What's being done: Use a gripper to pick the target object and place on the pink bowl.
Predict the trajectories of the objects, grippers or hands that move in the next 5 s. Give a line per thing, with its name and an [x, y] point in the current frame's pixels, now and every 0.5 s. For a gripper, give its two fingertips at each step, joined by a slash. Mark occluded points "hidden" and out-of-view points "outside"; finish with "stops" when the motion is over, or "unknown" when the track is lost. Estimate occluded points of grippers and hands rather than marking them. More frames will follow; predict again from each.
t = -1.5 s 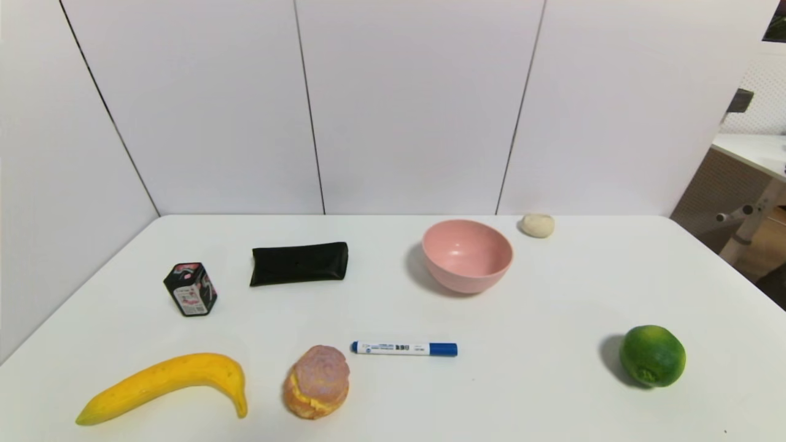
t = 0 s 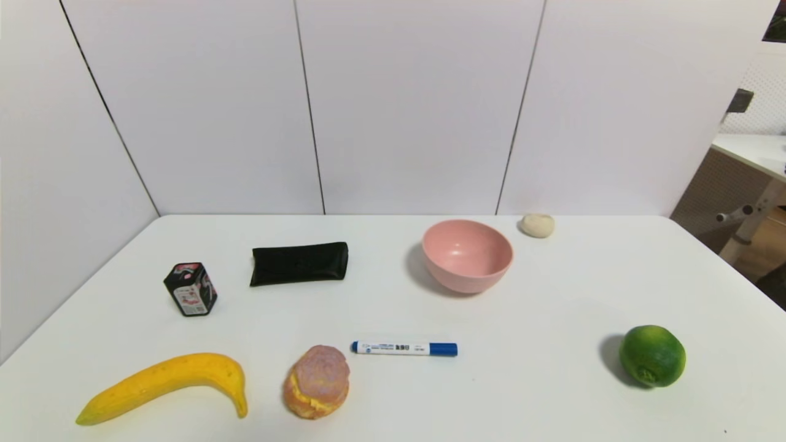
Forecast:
yellow banana: [168, 381] [168, 381] [168, 381] [168, 381] [168, 381] [168, 381] [168, 381] [167, 385] [168, 383] [225, 307] [291, 220]
robot's left gripper: outside outside/[53, 370] [112, 285]/[162, 338] [173, 327]/[189, 394] [201, 328]/[204, 398] [202, 334]/[202, 403] [196, 337]/[197, 402] [196, 352]/[197, 386] [195, 353]/[196, 373] [212, 284]/[214, 303] [280, 192]/[286, 208]

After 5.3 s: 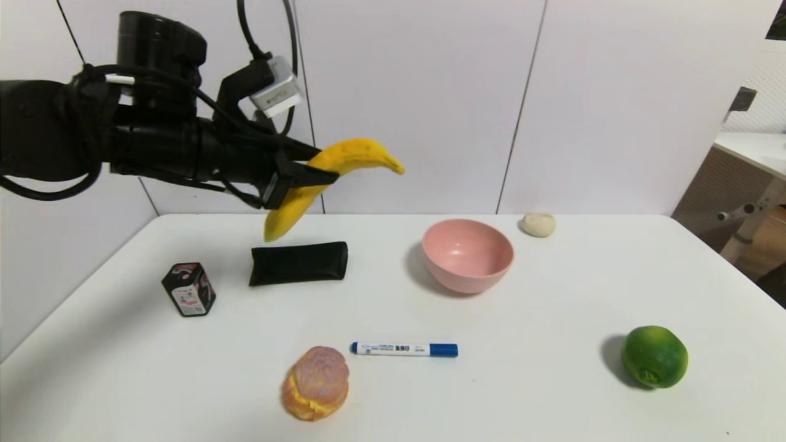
yellow banana: [325, 173] [388, 185] [450, 196] [498, 208] [494, 220] [497, 228] stops
robot's left gripper: [323, 152]/[330, 168] [416, 123]/[426, 137] [478, 151]/[489, 165] [486, 188]/[496, 202] [483, 200]/[492, 214] [477, 193]/[498, 223] [463, 141]/[491, 186] [329, 121]/[368, 180] [113, 260]/[170, 321] outside/[64, 426] outside

